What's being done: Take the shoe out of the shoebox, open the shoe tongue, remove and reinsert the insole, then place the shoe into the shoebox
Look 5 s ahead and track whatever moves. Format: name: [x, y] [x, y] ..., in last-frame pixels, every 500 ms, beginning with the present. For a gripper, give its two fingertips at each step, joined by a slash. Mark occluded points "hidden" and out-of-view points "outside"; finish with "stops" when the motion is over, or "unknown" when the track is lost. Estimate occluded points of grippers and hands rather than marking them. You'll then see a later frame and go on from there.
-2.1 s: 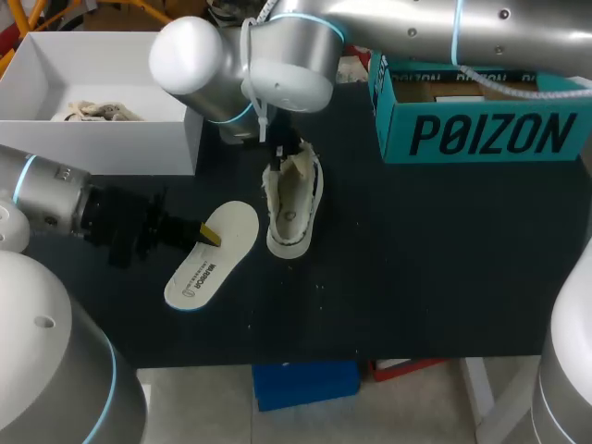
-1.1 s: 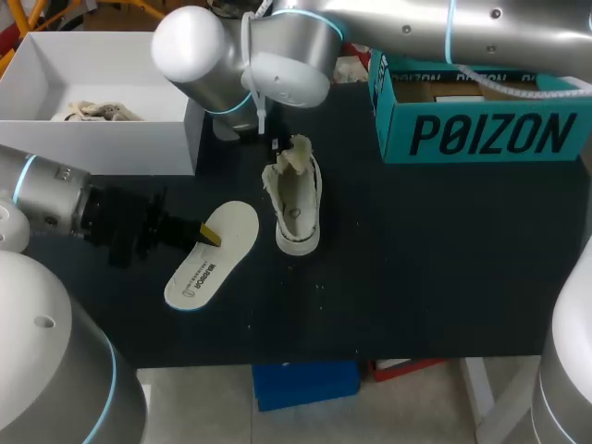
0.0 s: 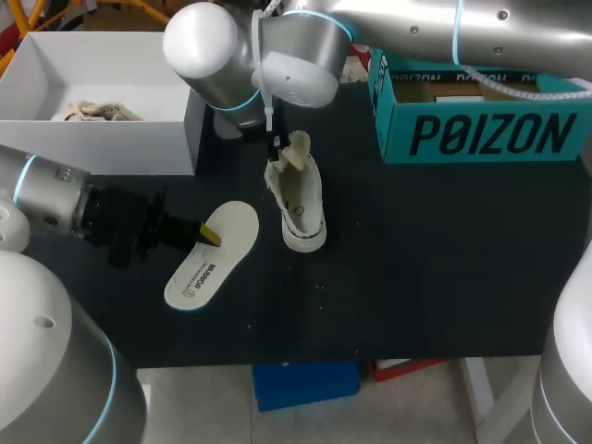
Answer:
white canvas shoe: [296, 193] [298, 196] [298, 196] [298, 196] [298, 196] [298, 196] [297, 198] [294, 200] [290, 202] stops
robot's right gripper: [284, 143]/[284, 142] [291, 159]/[294, 131] [293, 179]/[315, 140] [295, 187]/[328, 156] [301, 189]/[332, 170] [314, 192]/[317, 190] [314, 191]/[315, 191] [310, 190]/[311, 190] [303, 193]/[304, 193] [299, 199]/[299, 199] [301, 202]/[310, 199]

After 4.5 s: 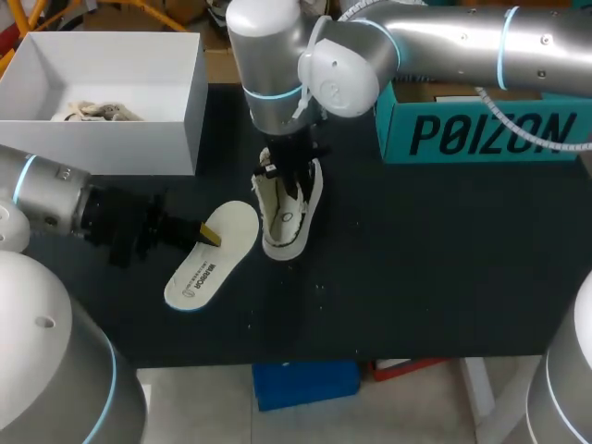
white insole with blue edge: [213, 255] [213, 255] [213, 255] [213, 255] [213, 255] [213, 255] [213, 255] [213, 255] [213, 255] [214, 258] [231, 250]
robot's left gripper: [218, 243]/[218, 244] [218, 243]/[218, 244] [218, 243]/[218, 244] [218, 243]/[218, 244] [218, 243]/[218, 244] [218, 243]/[218, 244] [218, 243]/[218, 244] [218, 243]/[218, 244] [218, 243]/[218, 244] [219, 243]/[218, 245] [236, 236]/[235, 237]
robot's right gripper: [299, 199]/[299, 199] [301, 202]/[310, 199] [281, 181]/[322, 172] [283, 171]/[329, 173] [293, 170]/[335, 175] [304, 159]/[340, 171] [312, 145]/[341, 159] [330, 169]/[361, 188] [344, 191]/[378, 212] [358, 205]/[393, 228] [358, 204]/[395, 227]

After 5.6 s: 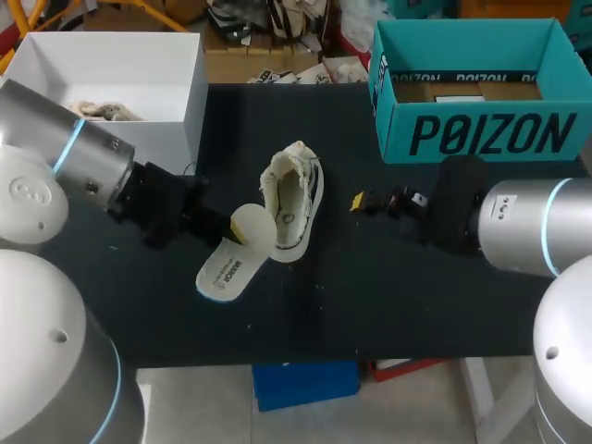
white insole with blue edge: [239, 253] [252, 243] [266, 234] [279, 225] [282, 221] [284, 217] [285, 215] [283, 219] [285, 217] [287, 214] [289, 208]
robot's left gripper: [242, 241]/[241, 243] [262, 233]/[260, 235] [275, 223]/[274, 224] [282, 216]/[280, 217] [285, 206]/[284, 207] [289, 204]/[286, 205] [287, 206]/[282, 210] [287, 212]/[278, 219] [276, 226]/[273, 229] [279, 223]/[277, 224] [283, 216]/[281, 216]

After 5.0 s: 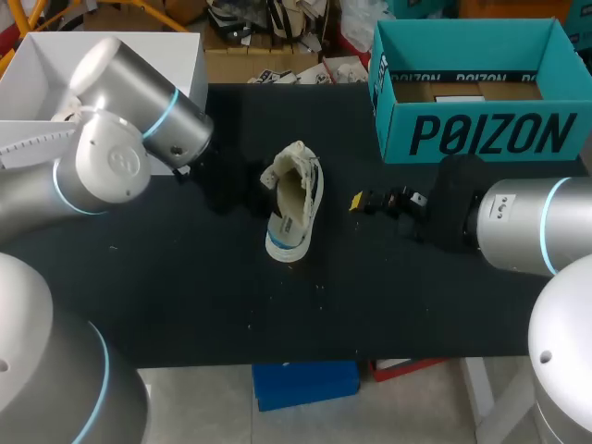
robot's left gripper: [283, 216]/[281, 216] [285, 208]/[284, 209] [287, 205]/[286, 206] [297, 197]/[281, 208] [287, 218]/[275, 226] [284, 221]/[282, 222] [289, 218]/[287, 219] [300, 200]/[276, 215] [278, 219]/[273, 222] [282, 226]/[282, 226] [288, 236]/[288, 236]

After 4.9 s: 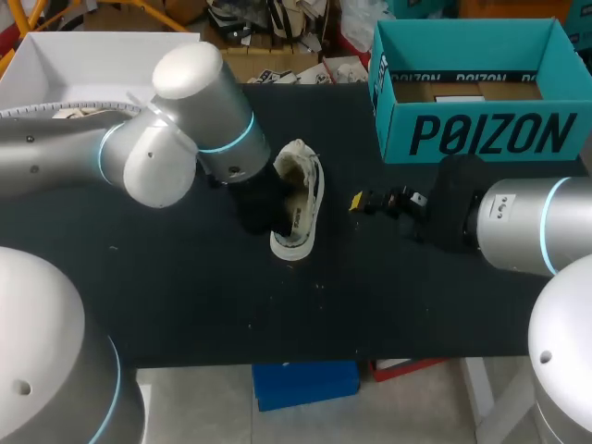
robot's left gripper: [287, 235]/[287, 235] [293, 235]/[293, 235] [294, 215]/[294, 215] [266, 186]/[253, 196] [234, 156]/[208, 197] [229, 162]/[206, 204] [223, 148]/[203, 192] [223, 148]/[203, 191] [223, 148]/[203, 191] [222, 147]/[203, 190] [235, 131]/[228, 153]

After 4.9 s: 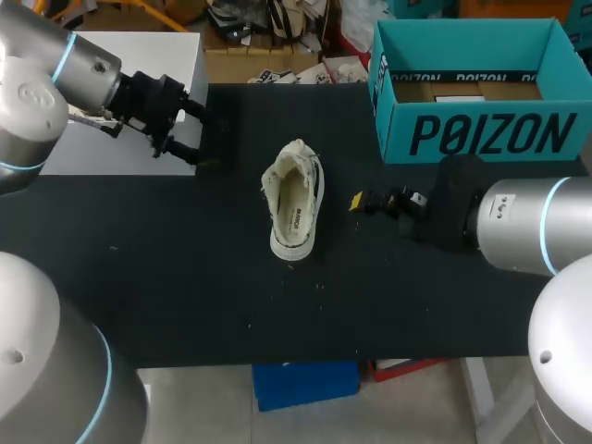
robot's left gripper: [226, 131]/[218, 160] [270, 130]/[269, 131] [288, 151]/[288, 151] [287, 168]/[287, 168] [274, 164]/[269, 172] [269, 146]/[251, 179] [269, 147]/[248, 181] [269, 133]/[236, 164] [278, 158]/[239, 176] [280, 182]/[253, 183] [279, 187]/[260, 188]

